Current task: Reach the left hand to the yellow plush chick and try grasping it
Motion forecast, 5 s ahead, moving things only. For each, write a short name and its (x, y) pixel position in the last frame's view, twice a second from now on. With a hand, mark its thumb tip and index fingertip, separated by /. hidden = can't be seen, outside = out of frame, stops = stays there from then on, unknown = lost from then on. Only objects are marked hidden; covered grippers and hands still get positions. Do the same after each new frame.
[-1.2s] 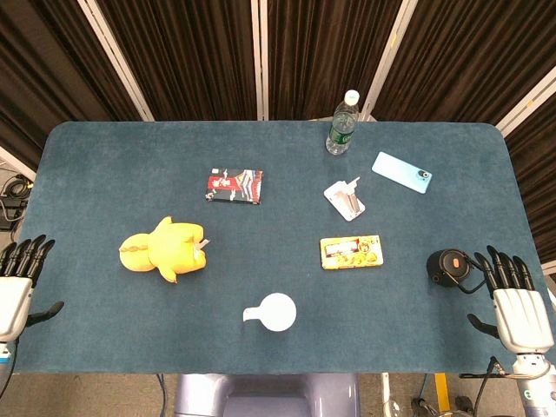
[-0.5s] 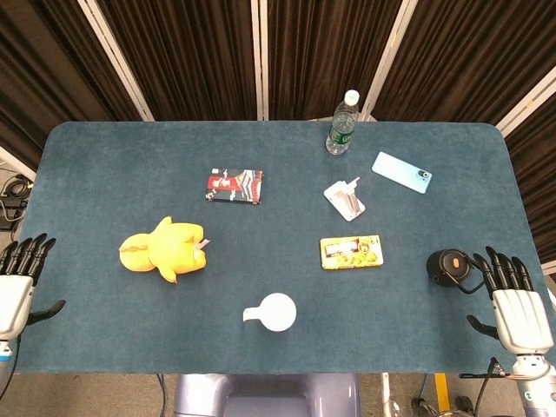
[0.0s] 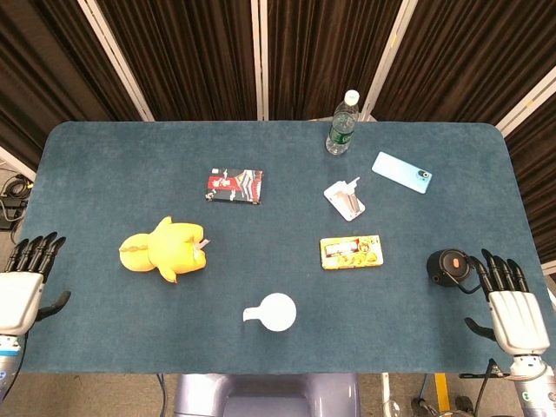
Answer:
left robot hand: (69, 292)/(65, 237) (97, 271)/(116, 228) (141, 264)/(158, 224) (159, 267)/(175, 227) (169, 271)/(186, 232) (172, 273)/(189, 234) (156, 268)/(168, 229) (157, 266)/(171, 226) (171, 270)/(187, 230) (175, 272)/(191, 233) (149, 266)/(162, 225)

